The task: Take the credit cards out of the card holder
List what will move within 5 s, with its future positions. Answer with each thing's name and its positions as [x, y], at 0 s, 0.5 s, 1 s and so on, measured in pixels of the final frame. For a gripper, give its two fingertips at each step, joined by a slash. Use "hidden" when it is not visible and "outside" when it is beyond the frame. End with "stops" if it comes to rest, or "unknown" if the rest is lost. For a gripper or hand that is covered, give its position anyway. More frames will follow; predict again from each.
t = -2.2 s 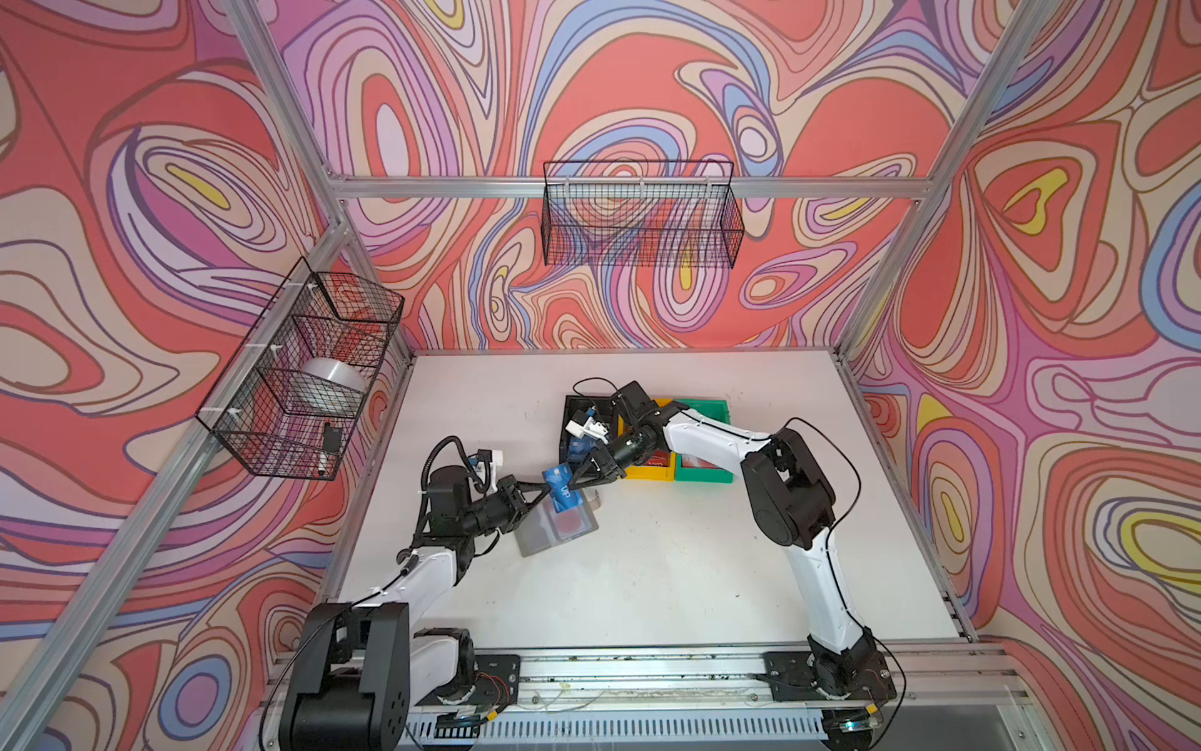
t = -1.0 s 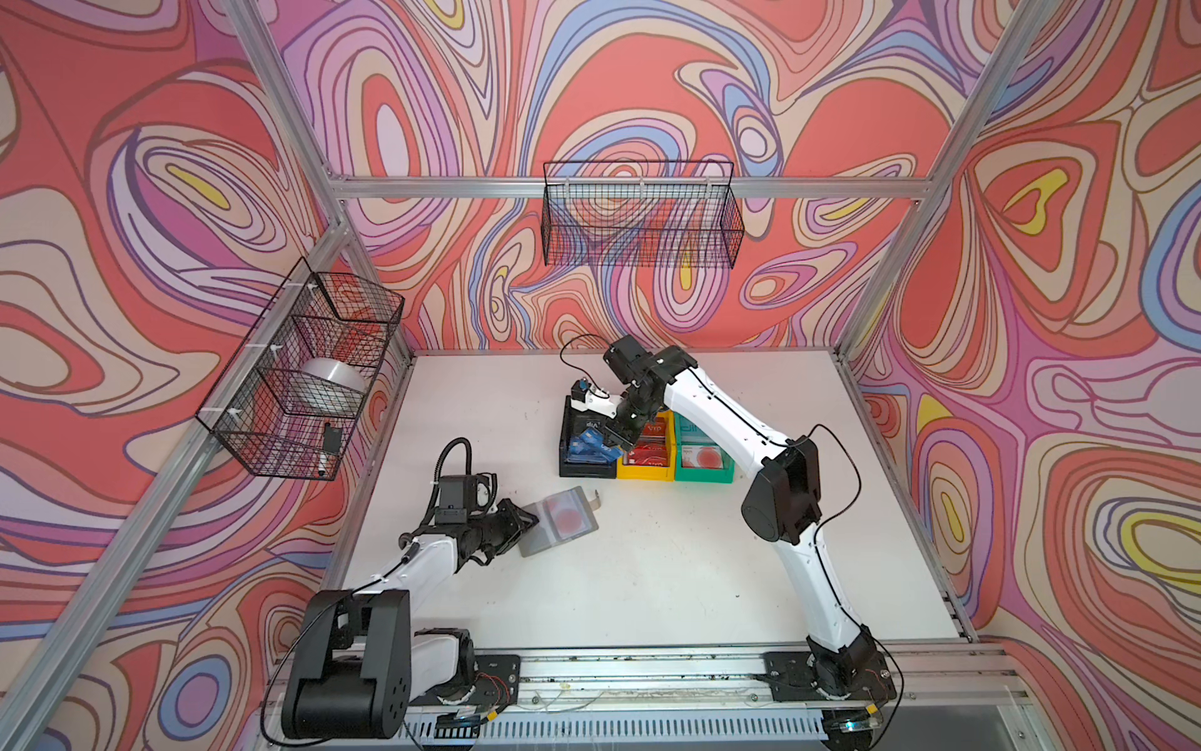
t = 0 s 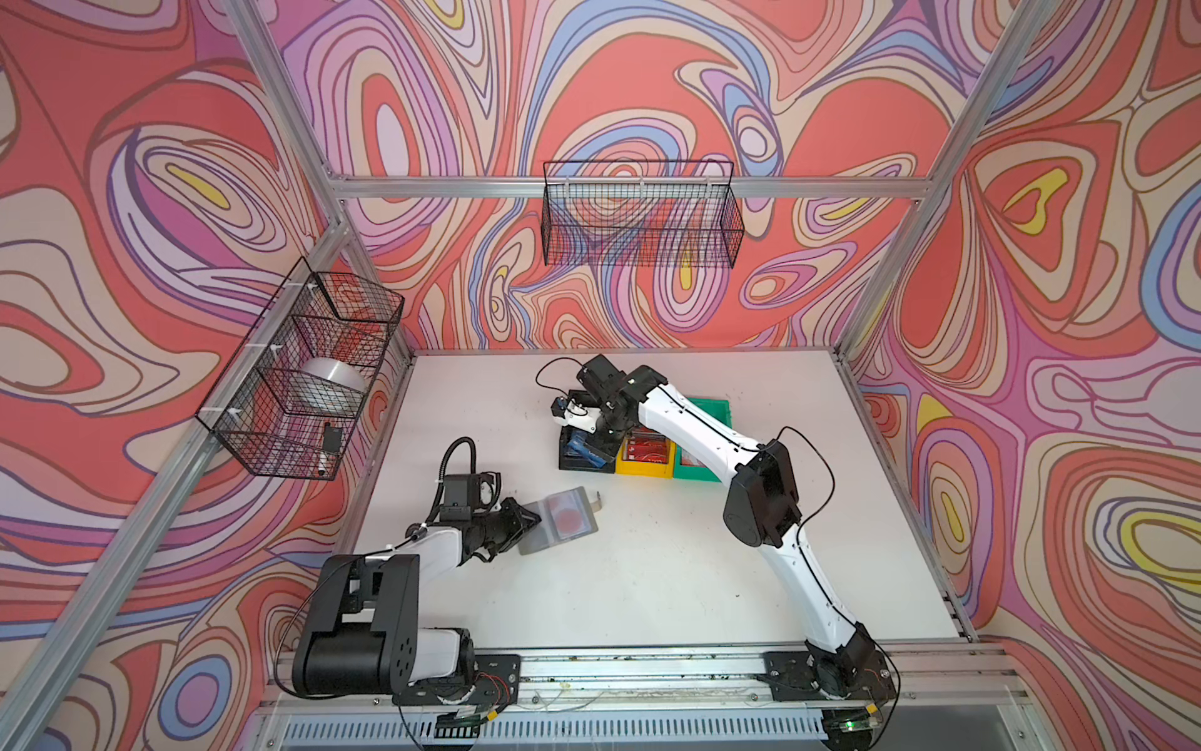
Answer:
right gripper: [597, 445]/[602, 451] [597, 444]/[604, 449] [597, 444]/[605, 449] [599, 446]/[609, 450] [600, 446]/[612, 449] [600, 443]/[612, 447] [598, 456]/[608, 461] [584, 513]/[594, 519] [579, 508]/[589, 515] stops

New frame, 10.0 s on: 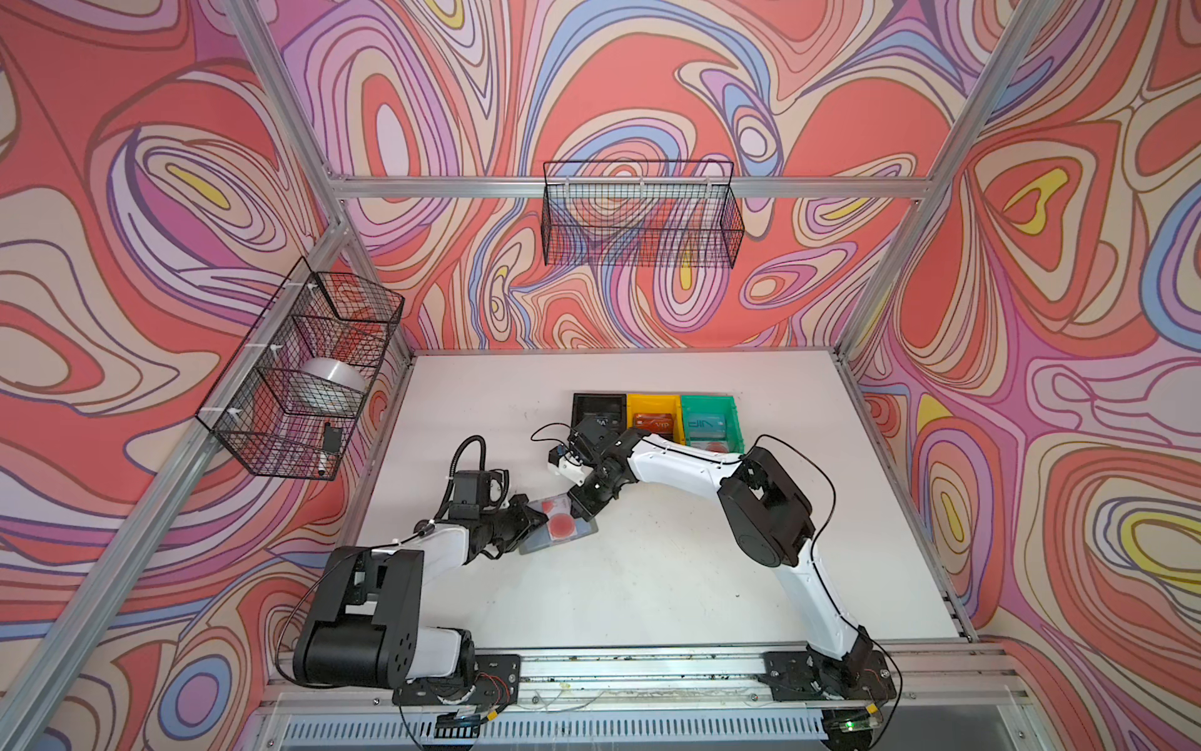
white card with red circles: [557, 518] [548, 519] [538, 515] [554, 493] [584, 462] [587, 459] [589, 463] [594, 461] [628, 455] [697, 448] [711, 448]
left gripper: [548, 514]/[546, 520] [540, 515]/[538, 520] [532, 509]/[530, 515] [544, 488]/[542, 494] [571, 458]/[571, 464] [574, 455]/[574, 462] [573, 459]/[568, 472] [574, 466]/[568, 478] [576, 477]/[570, 486] stops
right gripper: [570, 507]/[578, 514] [571, 507]/[579, 515] [573, 507]/[581, 514] [587, 477]/[596, 487] [609, 457]/[617, 469] [598, 461]/[604, 471] [594, 454]/[598, 461] [598, 450]/[602, 458] [631, 444]/[637, 450] [698, 435]/[705, 440] [711, 437]/[719, 441]

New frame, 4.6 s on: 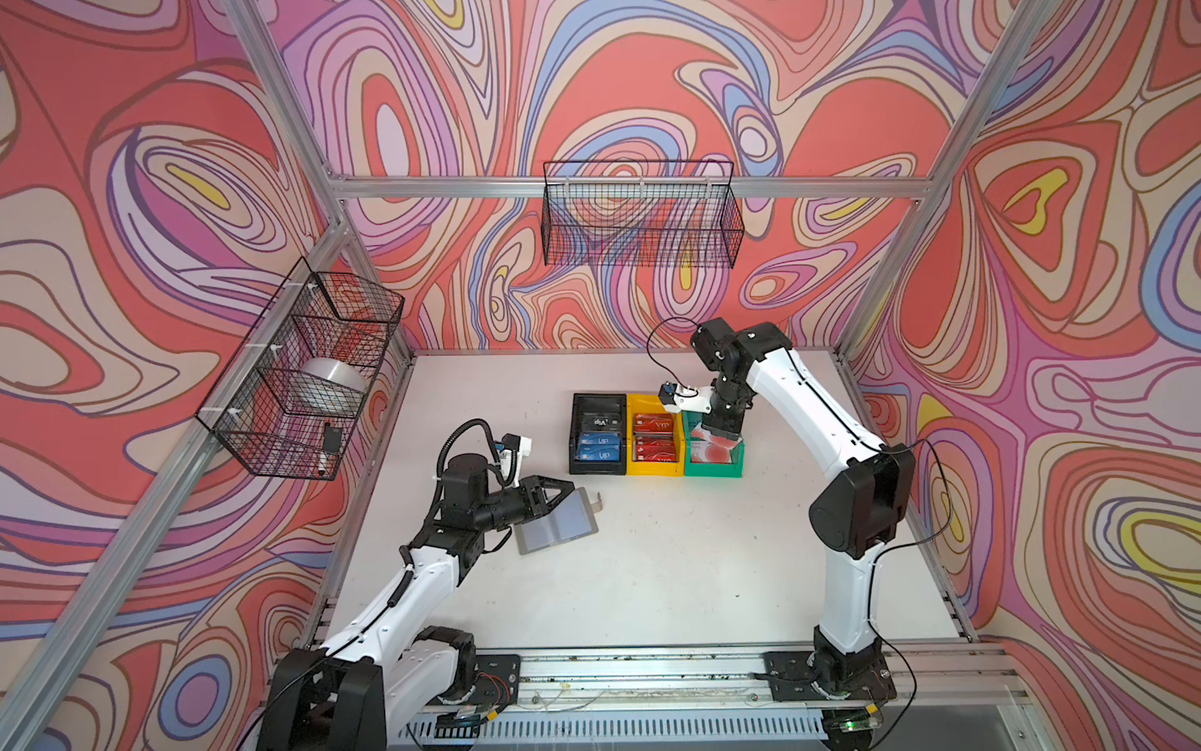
left gripper: [574, 484]/[570, 492] [572, 486]/[569, 494] [570, 488]/[567, 496] [570, 486]/[567, 494] [570, 488]/[567, 495] [563, 486]/[559, 497] [525, 461]/[521, 492] [498, 469]/[507, 503] [502, 470]/[508, 501] [506, 471]/[510, 498] [507, 455]/[512, 484]
right gripper: [711, 434]/[719, 437] [711, 438]/[719, 441] [711, 442]/[719, 445] [706, 447]/[717, 449] [704, 445]/[717, 447] [710, 426]/[725, 433] [748, 409]/[763, 444] [743, 453]/[749, 485] [744, 446]/[748, 478] [745, 438]/[747, 471] [745, 436]/[747, 469]

